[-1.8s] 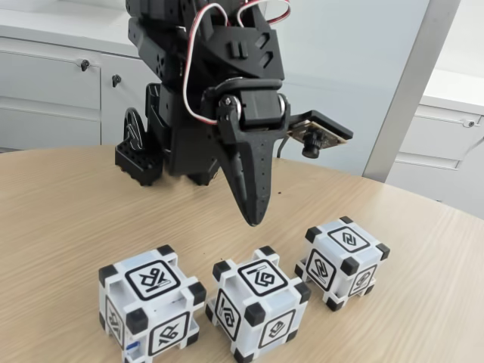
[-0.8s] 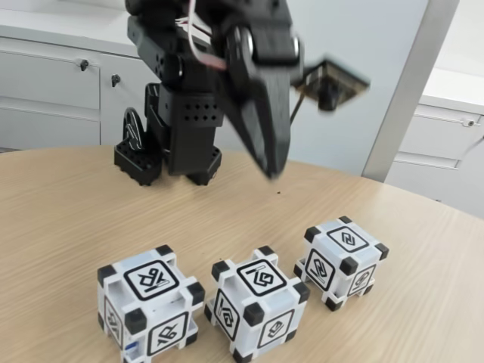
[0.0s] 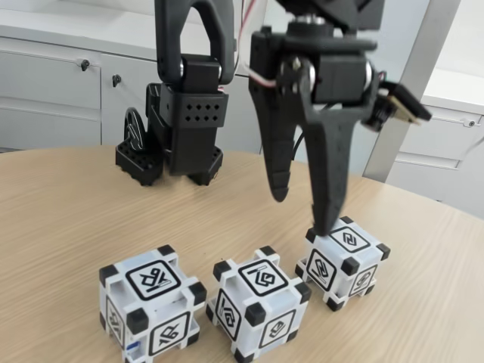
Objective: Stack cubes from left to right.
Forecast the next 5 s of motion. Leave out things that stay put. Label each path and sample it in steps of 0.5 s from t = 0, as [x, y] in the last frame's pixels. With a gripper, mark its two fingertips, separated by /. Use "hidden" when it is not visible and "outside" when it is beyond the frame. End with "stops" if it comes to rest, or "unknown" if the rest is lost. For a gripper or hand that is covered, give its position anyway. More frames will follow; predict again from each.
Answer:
white cube with black corners and paperclip symbols: [343, 262] [343, 263] [343, 263] [343, 264] [341, 265] [337, 264] [341, 221] [293, 186] [165, 179] [143, 214] [126, 242]
gripper: [283, 204]/[315, 230] [300, 197]/[366, 244] [320, 204]/[379, 251] [316, 245]/[374, 296] [322, 243]/[375, 281] [324, 242]/[362, 274] [355, 217]/[402, 240] [293, 164]/[340, 183] [174, 166]/[192, 190] [149, 174]/[155, 203] [143, 218]/[146, 259]

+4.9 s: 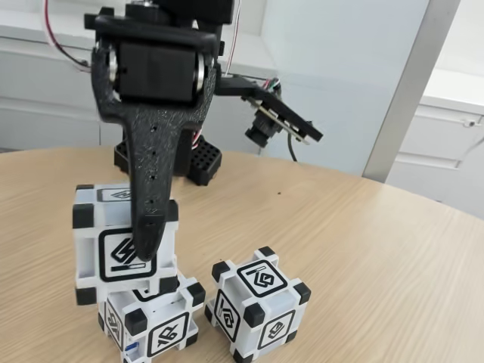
white cube with black corners and paperclip symbols: [126, 241] [126, 243] [151, 233] [176, 235] [172, 237] [166, 242] stops
gripper: [144, 213]/[148, 254] [143, 219]/[146, 260] [148, 206]/[153, 248] [179, 209]/[197, 249] [179, 209]/[199, 249] [164, 208]/[177, 249] [164, 204]/[185, 270] [185, 161]/[217, 198] [293, 137]/[375, 149] [283, 202]/[351, 253] [261, 238]/[331, 295]

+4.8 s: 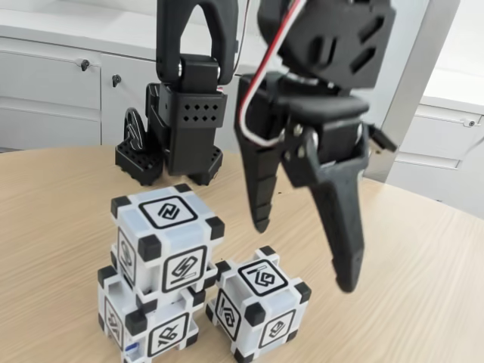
white cube with black corners and angular symbols: [258, 303] [258, 303] [258, 303] [244, 288] [243, 287] [245, 290] [247, 293] [249, 297] [265, 301] [296, 296] [345, 247]
gripper: [269, 231]/[337, 289] [260, 239]/[332, 295] [235, 251]/[291, 318] [227, 258]/[263, 305] [228, 258]/[257, 305] [235, 275]/[264, 323] [235, 280]/[262, 329] [239, 282]/[267, 332] [250, 286]/[281, 337] [277, 278]/[313, 325] [321, 246]/[372, 280]

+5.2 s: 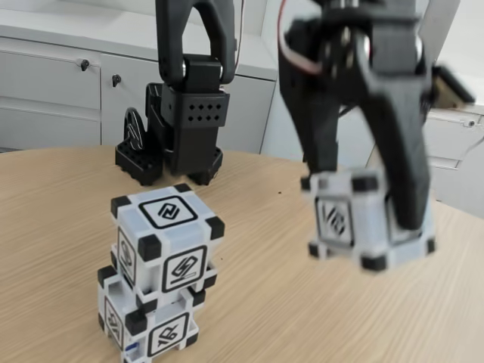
white cube with black corners and angular symbols: [369, 217] [368, 67] [301, 31] [227, 61] [178, 83] [178, 97] [174, 140] [171, 164] [175, 144] [174, 158] [172, 181]
gripper: [338, 219]/[398, 240] [341, 100]/[407, 70] [300, 23]/outside [204, 106]/[230, 112] [165, 106]/[176, 114] [165, 106]/[176, 114] [165, 126]/[176, 144] [160, 166]/[170, 199] [164, 139]/[174, 164] [161, 165]/[171, 203] [162, 163]/[178, 221]

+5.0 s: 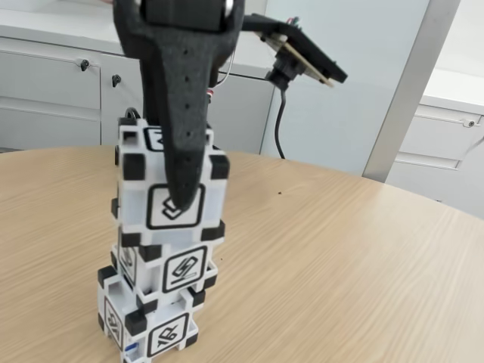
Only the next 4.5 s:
gripper: [162, 163]/[178, 221] [165, 136]/[185, 178] [173, 67]/[175, 57] [302, 68]/[302, 68] outside [308, 100]/[308, 100] [279, 212]/[279, 212] [281, 218]/[281, 218] [281, 223]/[281, 223] [246, 230]/[246, 230]

